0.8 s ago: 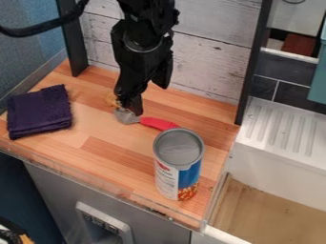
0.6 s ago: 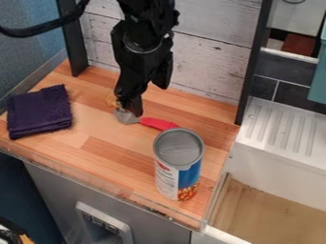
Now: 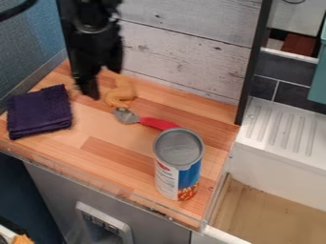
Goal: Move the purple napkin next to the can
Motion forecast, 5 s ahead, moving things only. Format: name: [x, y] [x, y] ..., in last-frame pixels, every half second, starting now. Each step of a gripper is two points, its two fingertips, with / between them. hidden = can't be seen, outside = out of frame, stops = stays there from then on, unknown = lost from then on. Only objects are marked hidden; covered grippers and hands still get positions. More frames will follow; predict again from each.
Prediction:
purple napkin: [40, 112] [40, 112] [40, 112] [40, 112] [58, 123] [83, 138] [107, 151] [113, 155] [119, 158] stops
black robot gripper: [96, 99]/[118, 72] [60, 97]/[84, 74] [41, 112]/[59, 90] [36, 119]/[50, 99] [53, 132]/[69, 110] [78, 148]/[97, 125] [101, 155]/[125, 131] [108, 140]/[132, 115] [115, 125]/[140, 99] [114, 124]/[139, 97] [113, 123]/[139, 96]

